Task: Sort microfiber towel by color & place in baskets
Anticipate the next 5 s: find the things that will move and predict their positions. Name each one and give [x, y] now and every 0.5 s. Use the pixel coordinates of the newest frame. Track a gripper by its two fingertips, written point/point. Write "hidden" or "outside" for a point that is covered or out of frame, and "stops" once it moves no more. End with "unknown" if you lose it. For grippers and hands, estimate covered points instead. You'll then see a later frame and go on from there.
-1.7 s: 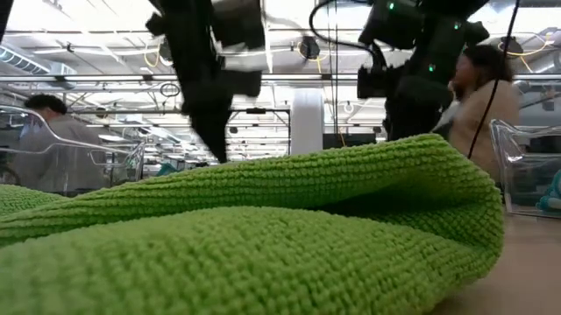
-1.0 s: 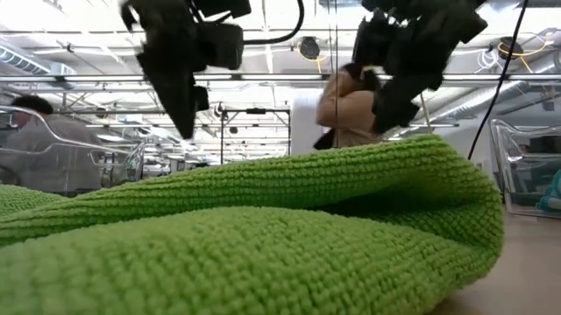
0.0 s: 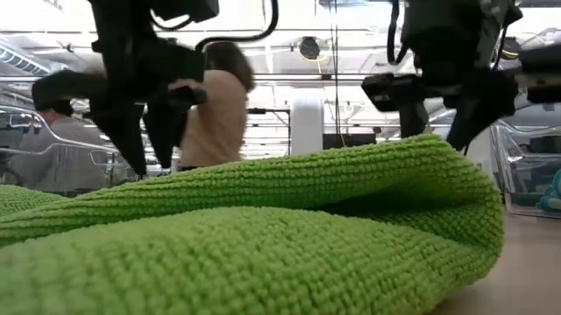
light blue microfiber towel: hidden hidden [307, 185] [309, 182] [309, 177] [303, 165] [301, 140] [300, 112] [316, 50] [330, 10] [336, 26]
robot's left gripper: [169, 169]/[147, 174] [157, 174]/[134, 181] [140, 201]/[112, 211] [126, 214]/[121, 216] [149, 180]/[149, 180] [212, 140]/[212, 140] [211, 94]/[211, 94] [222, 6]/[222, 6] outside outside outside
robot's right gripper: [438, 164]/[403, 161] [411, 178]/[409, 178] [379, 143]/[379, 143] [374, 138]/[374, 138] [369, 122]/[369, 122] [373, 112]/[373, 112] [362, 53]/[362, 53] [379, 38]/[379, 38] outside outside outside

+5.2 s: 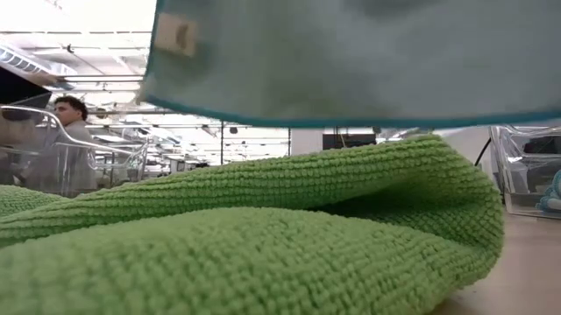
light blue microfiber towel: [359, 18] [289, 35] [276, 92] [294, 114] [302, 134] [294, 151] [298, 173] [302, 168] [305, 167] [312, 168] [309, 170]
robot's left gripper: outside outside outside outside [205, 15]/[205, 15] [203, 53]/[203, 53] [216, 108]/[216, 108] [213, 92]/[213, 92] [210, 103]/[210, 103] [213, 95]/[213, 95] [196, 93]/[196, 93]
robot's right gripper: outside outside outside outside [371, 20]/[371, 20] [375, 85]/[375, 85] [378, 117]/[378, 117] [388, 103]/[388, 103] [387, 106]/[387, 106] [398, 96]/[398, 96] [411, 109]/[411, 109]

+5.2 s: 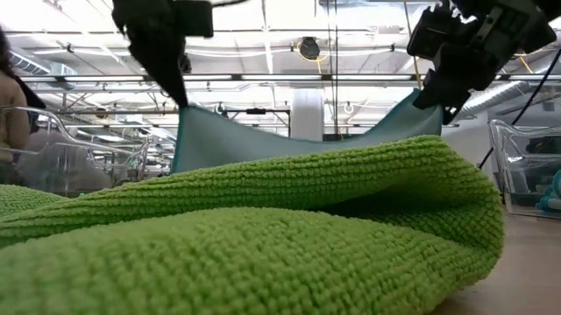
light blue microfiber towel: [309, 173] hidden hidden hidden hidden hidden hidden hidden [386, 214] [386, 214] hidden
robot's left gripper: [187, 109]/[187, 109] [168, 131]/[168, 131] [173, 87]/[172, 73] [216, 109]/[221, 101] [236, 146]/[242, 141] [282, 185]/[290, 182] [284, 204]/[291, 202] [279, 208]/[286, 207] [283, 168]/[287, 163] [277, 174]/[279, 172] [291, 166]/[292, 166]
robot's right gripper: [410, 112]/[410, 112] [431, 137]/[431, 138] [473, 115]/[451, 138] [414, 135]/[405, 142] [367, 167]/[364, 172] [315, 168]/[314, 170] [306, 199]/[306, 199] [314, 199]/[314, 199] [335, 199]/[335, 199] [338, 222]/[338, 222] [323, 187]/[323, 187]

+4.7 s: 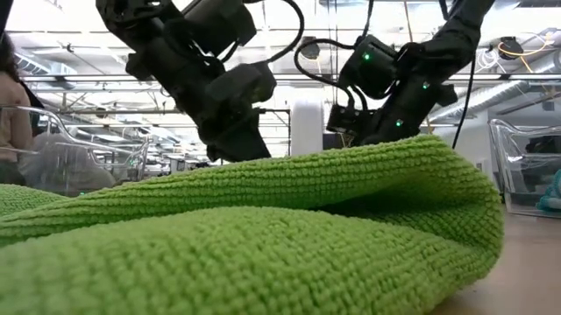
robot's left gripper: [278, 174]/[279, 174] [286, 194]/[286, 194] [281, 220]/[281, 220] [278, 220]/[279, 219] [279, 220]/[279, 220] [278, 220]/[279, 220] [296, 144]/[296, 144] [308, 205]/[308, 205] [162, 157]/[162, 157] [284, 148]/[285, 148] [236, 205]/[236, 205]
robot's right gripper: [335, 208]/[335, 208] [310, 184]/[310, 184] [318, 209]/[318, 209] [327, 139]/[327, 139] [404, 216]/[404, 216] [422, 175]/[422, 175] [414, 214]/[414, 214] [399, 217]/[399, 217] [404, 220]/[404, 220] stops

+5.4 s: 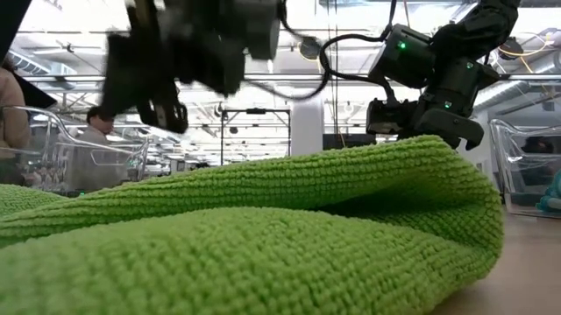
robot's left gripper: [108, 120]/[107, 117] [217, 167]/[217, 167] [155, 211]/[155, 211] [42, 129]/[39, 126] [257, 156]/[258, 156] [310, 196]/[310, 196] [314, 215]/[314, 215] [311, 216]/[312, 216] [312, 218]/[313, 217] [317, 215]/[318, 214] [306, 168]/[307, 167]
robot's right gripper: [403, 220]/[403, 220] [403, 220]/[403, 220] [403, 220]/[403, 220] [403, 220]/[403, 220] [396, 196]/[396, 196] [329, 161]/[329, 161] [328, 217]/[328, 217] [351, 160]/[351, 160] [353, 219]/[353, 219] [335, 192]/[335, 192] [334, 236]/[334, 236]

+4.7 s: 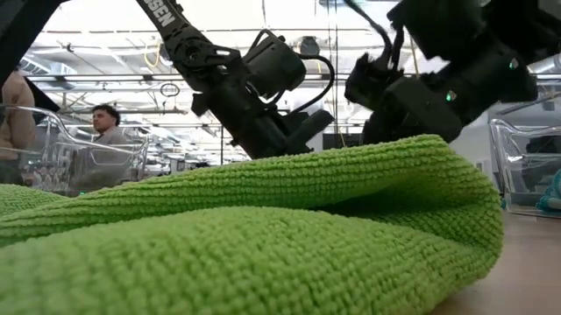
light blue microfiber towel: [337, 210] hidden hidden hidden hidden hidden hidden [377, 210] stops
robot's left gripper: [316, 211]/[316, 211] [302, 170]/[302, 169] [284, 181]/[284, 181] [322, 114]/[323, 113] [273, 201]/[273, 201] [93, 104]/[93, 102] [227, 144]/[228, 143] [262, 142]/[267, 138] [273, 184]/[276, 183] [245, 200]/[246, 199] [230, 215]/[230, 215]
robot's right gripper: [326, 201]/[326, 201] [332, 217]/[332, 217] [327, 212]/[327, 212] [353, 223]/[353, 223] [361, 230]/[361, 230] [361, 232]/[361, 232] [353, 186]/[353, 186] [388, 157]/[383, 160] [420, 191]/[412, 192] [421, 203]/[413, 202] [424, 212]/[412, 209]

